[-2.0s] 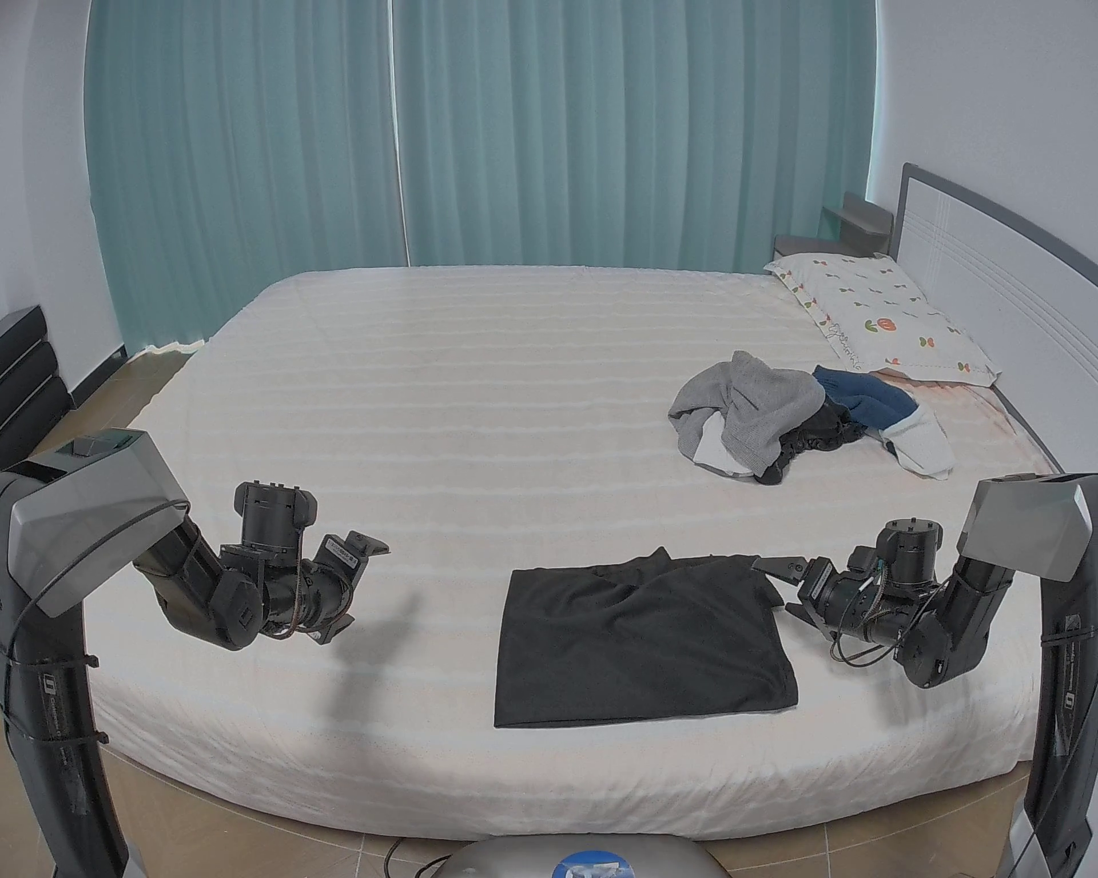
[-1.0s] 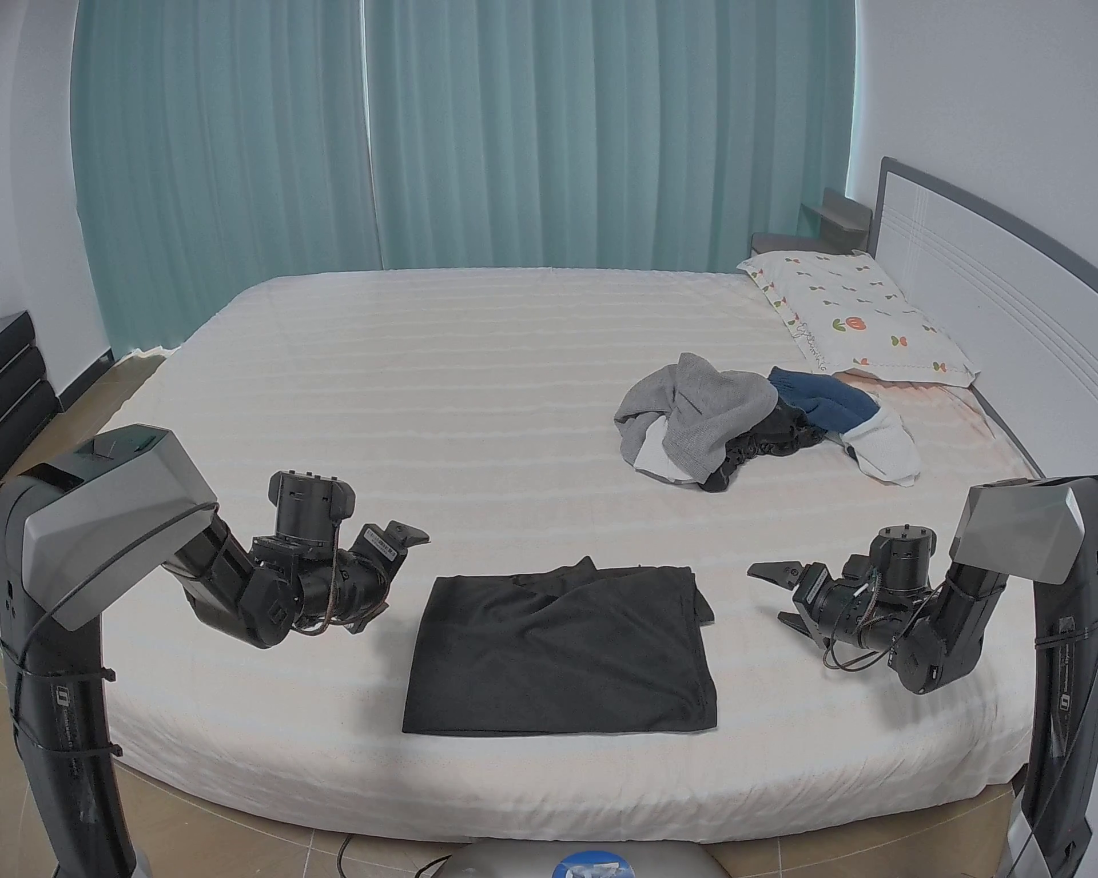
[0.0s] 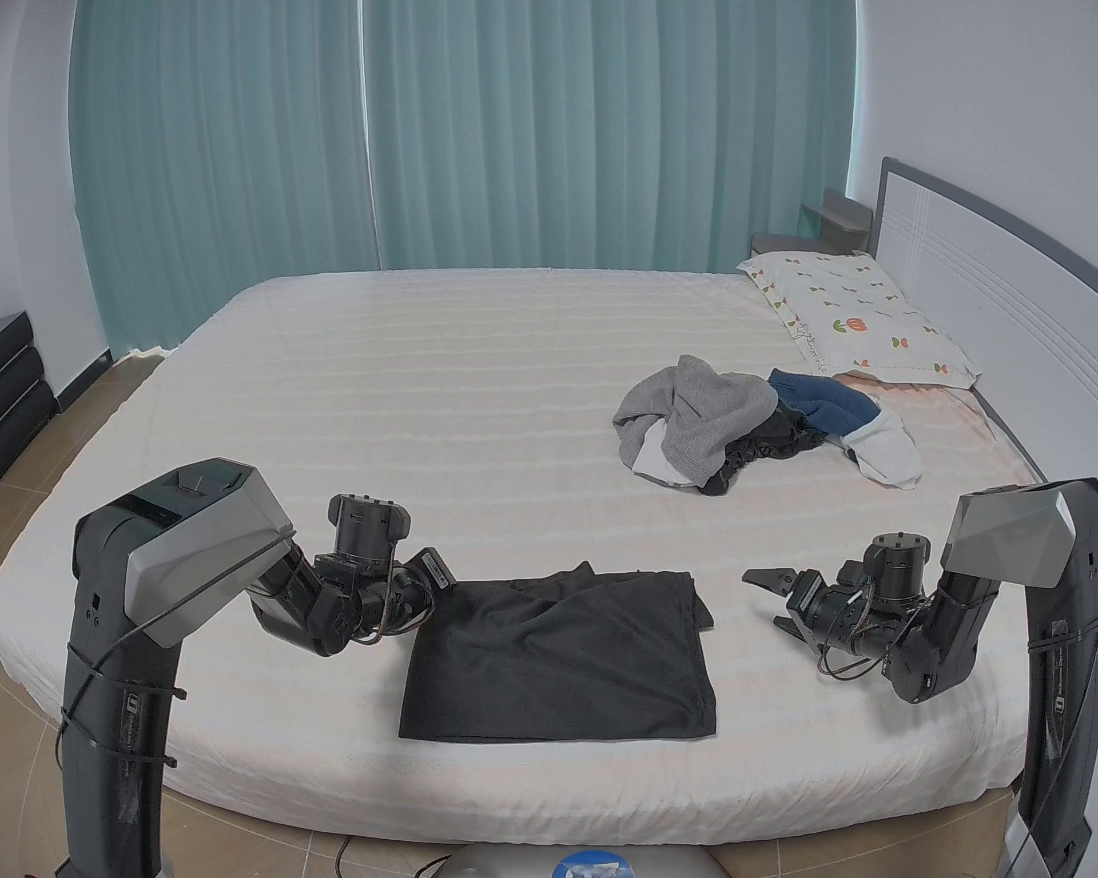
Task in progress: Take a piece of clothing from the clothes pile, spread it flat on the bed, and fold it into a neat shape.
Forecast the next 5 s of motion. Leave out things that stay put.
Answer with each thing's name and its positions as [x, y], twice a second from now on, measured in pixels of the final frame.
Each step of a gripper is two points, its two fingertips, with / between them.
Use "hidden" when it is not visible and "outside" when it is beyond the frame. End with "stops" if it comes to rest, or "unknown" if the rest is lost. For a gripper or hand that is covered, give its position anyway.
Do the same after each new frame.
black shirt: [559, 658] [553, 656] [547, 653] [547, 653] [547, 652] [547, 650] [547, 650] [549, 636] [549, 626] stops
robot's left gripper: [437, 587]/[443, 582] [411, 582]/[414, 580] [411, 587]/[414, 584] [412, 589]/[414, 587] [412, 589]/[414, 586] [412, 589]/[415, 586] [389, 607]/[438, 559] stops
robot's right gripper: [748, 568]/[777, 612] [714, 568]/[748, 609] [676, 543]/[714, 582] [649, 557]/[691, 589] [668, 573]/[673, 576] [676, 567]/[678, 569] [677, 539]/[715, 579] [677, 618]/[721, 644] [666, 634]/[702, 652] [685, 663]/[688, 664] [676, 653]/[705, 663]

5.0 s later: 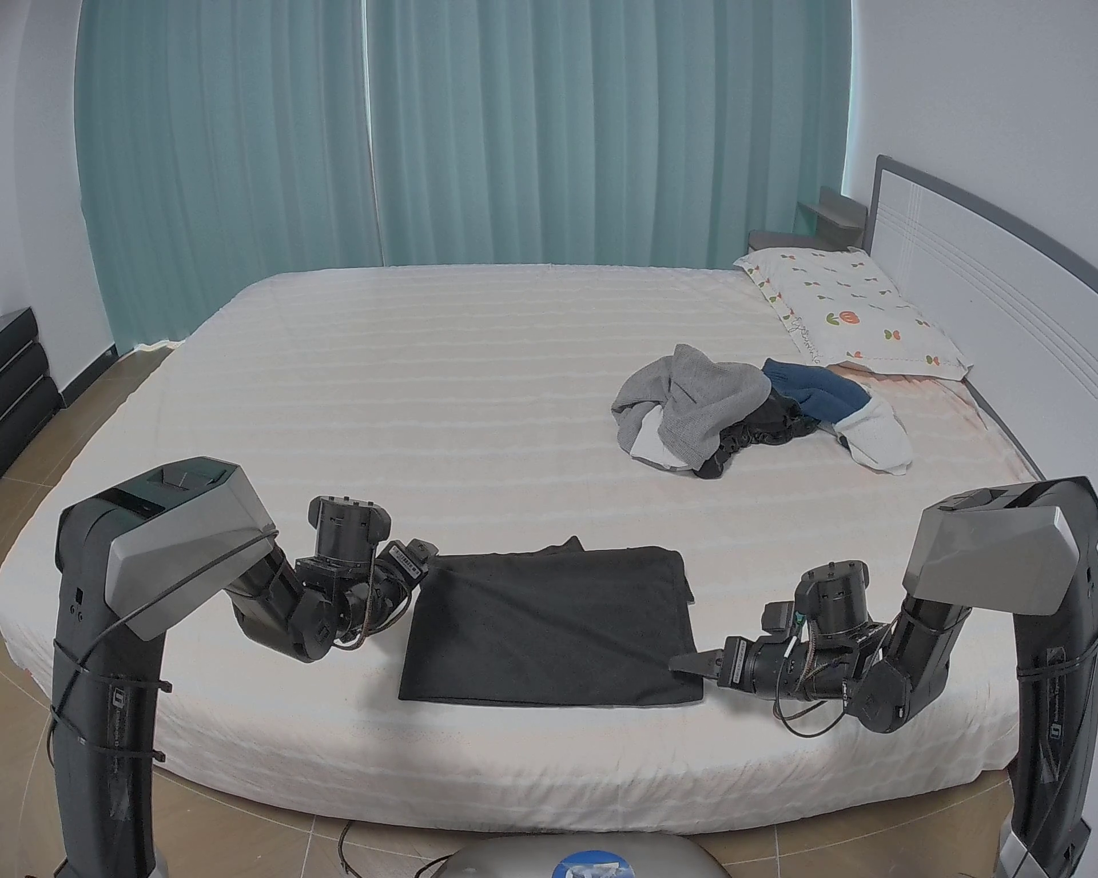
black shirt: [552, 628] [552, 628] [552, 628] [552, 628] [551, 628] [552, 629] [555, 630] [557, 632] [560, 635] [563, 639] [565, 645]
robot's left gripper: [387, 604]/[433, 553] [398, 624]/[454, 587] [408, 623]/[464, 591] [409, 631]/[464, 601] [426, 630]/[430, 628] [423, 624]/[427, 622] [420, 623]/[423, 621] [419, 622]/[422, 620] [421, 627]/[424, 625] [422, 633]/[426, 631] [424, 641]/[428, 639]
robot's right gripper: [676, 653]/[705, 663] [693, 602]/[735, 632] [694, 604]/[735, 635] [694, 603]/[735, 635] [695, 601]/[735, 634] [707, 583]/[743, 622] [709, 581]/[744, 620] [707, 581]/[743, 620] [707, 581]/[743, 620] [702, 572]/[736, 616] [698, 574]/[733, 618]

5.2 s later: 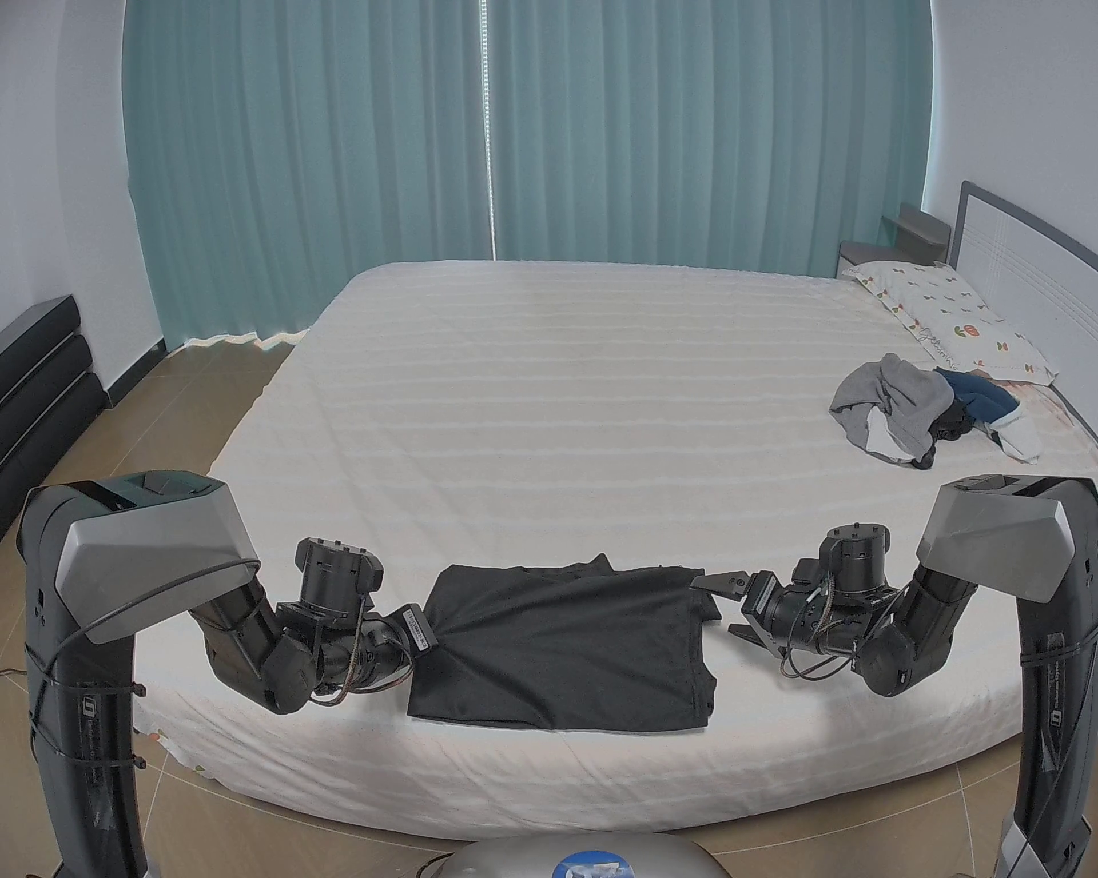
robot's left gripper: [426, 642]/[430, 640] [413, 661]/[460, 637] [391, 642]/[448, 601] [343, 579]/[404, 539] [234, 516]/[299, 467] [81, 506]/[145, 463] outside/[54, 625] outside outside [15, 707]/[84, 735] [51, 725]/[126, 770]
robot's right gripper: [698, 575]/[733, 619] [697, 575]/[732, 618] [700, 569]/[738, 612] [749, 542]/[797, 580] [870, 495]/[922, 527] [1008, 589]/[1054, 587] [1065, 687]/outside outside [1075, 696]/outside [1037, 732]/[1096, 695] [1034, 735]/[1093, 697]

